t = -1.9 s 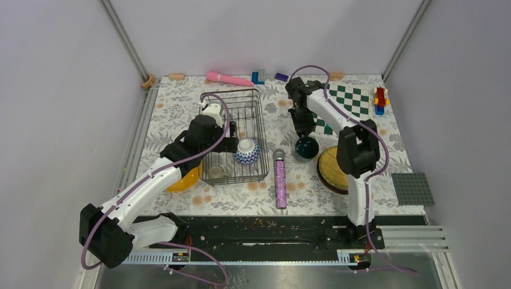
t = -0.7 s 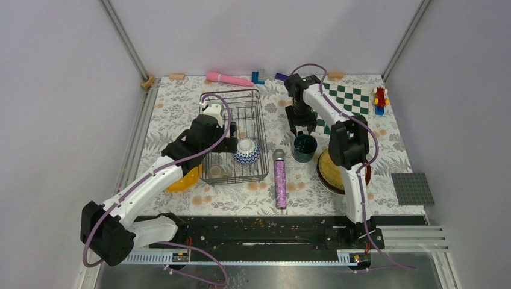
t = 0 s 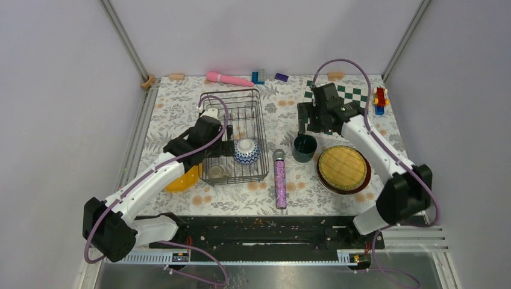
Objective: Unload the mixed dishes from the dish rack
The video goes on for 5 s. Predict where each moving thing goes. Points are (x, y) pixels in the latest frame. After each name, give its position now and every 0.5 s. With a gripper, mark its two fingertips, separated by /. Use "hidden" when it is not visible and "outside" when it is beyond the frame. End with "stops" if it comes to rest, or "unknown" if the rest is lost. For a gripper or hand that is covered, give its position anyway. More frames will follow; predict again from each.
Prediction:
small beige cup: (216, 172) (216, 172) (218, 172) (221, 172) (225, 172) (226, 171) (226, 171) (225, 169) (232, 158) (238, 145) (245, 133)
robot's left gripper: (209, 149)/(232, 148) (207, 165)/(230, 161) (208, 173)/(231, 168) (215, 173)/(237, 170) (215, 176)/(238, 175) (218, 174)/(238, 174) (219, 172)/(239, 173) (218, 169)/(238, 169) (216, 159)/(236, 159) (229, 132)/(247, 137) (241, 129)/(256, 140)
robot's right gripper: (302, 130)/(325, 128) (302, 138)/(325, 136) (302, 138)/(325, 136) (304, 137)/(326, 135) (304, 137)/(327, 135) (304, 138)/(326, 136) (304, 138)/(327, 136) (304, 138)/(327, 136) (300, 136)/(322, 135) (277, 123)/(288, 125) (255, 121)/(259, 127)

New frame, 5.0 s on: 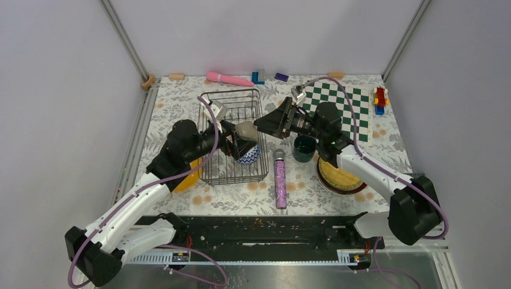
small beige cup: (246, 132) (247, 132) (248, 132) (251, 135) (278, 144) (300, 167) (305, 172) hidden hidden (304, 168) (304, 168)
robot's left gripper: (242, 128)/(257, 140) (248, 128)/(260, 143) (251, 127)/(261, 144) (244, 129)/(258, 147) (229, 134)/(247, 145) (220, 137)/(242, 141) (213, 139)/(234, 138) stops
robot's right gripper: (254, 122)/(258, 128) (250, 128)/(250, 131) (249, 128)/(249, 129) (248, 130)/(248, 131) (274, 138)/(275, 138) (294, 166)/(296, 166) (300, 173)/(302, 173) (297, 169)/(299, 169) (296, 166)/(298, 166) (292, 161)/(304, 160) (275, 152)/(295, 146)

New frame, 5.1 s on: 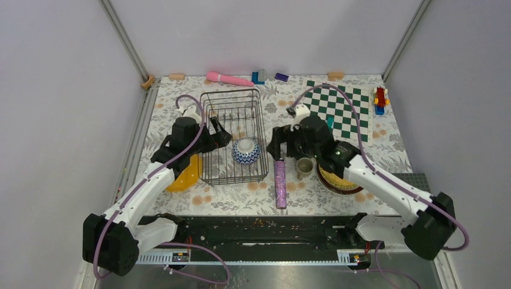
blue patterned bowl with red interior: (247, 152) (247, 152) (247, 152) (247, 152) (246, 151) (246, 151) (245, 150) (241, 147) (240, 146) (239, 144) (236, 135)
robot's left gripper: (211, 142)/(231, 136) (194, 142)/(213, 131) (181, 147)/(199, 134) (181, 148)/(199, 134) (181, 148)/(199, 134) (181, 148)/(199, 134) (182, 148)/(200, 134) (187, 147)/(205, 135) (208, 142)/(224, 134) (232, 140)/(239, 137) (245, 132)/(245, 132)
robot's right gripper: (267, 148)/(287, 142) (237, 148)/(256, 138) (237, 150)/(253, 140) (240, 150)/(252, 143) (241, 149)/(252, 143) (241, 148)/(252, 142) (242, 147)/(253, 142) (239, 144)/(250, 139) (240, 139)/(251, 134) (240, 134)/(248, 131) (238, 132)/(238, 132)

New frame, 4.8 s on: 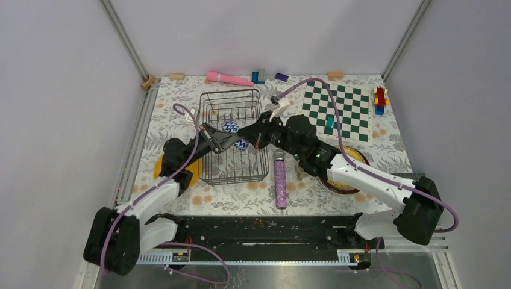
blue patterned bowl with red interior: (235, 136) (240, 135) (230, 122) (244, 133) (257, 142) (269, 152) (278, 158) (292, 170) (303, 191) stops
robot's left gripper: (243, 134)/(243, 134) (246, 133)/(246, 133) (242, 127)/(243, 127) (254, 155)/(254, 156) (260, 166)/(260, 167) (264, 166)/(263, 167) (272, 153)/(261, 174) (272, 151)/(265, 177) (257, 139)/(273, 167) (207, 124)/(233, 123) (199, 130)/(222, 123)
robot's right gripper: (239, 130)/(239, 130) (246, 133)/(248, 132) (261, 138)/(282, 131) (275, 136)/(298, 133) (274, 143)/(294, 140) (277, 156)/(288, 151) (289, 155)/(289, 155) (302, 160)/(302, 160) (316, 188)/(316, 188) (317, 191)/(317, 191) (317, 194)/(319, 194)

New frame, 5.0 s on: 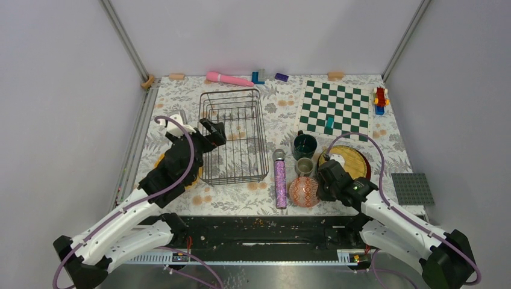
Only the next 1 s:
robot's left gripper: (198, 130)/(221, 123) (194, 130)/(217, 122) (187, 137)/(210, 127)
robot's right gripper: (316, 194)/(320, 194) (307, 187)/(327, 188) (322, 156)/(346, 161)

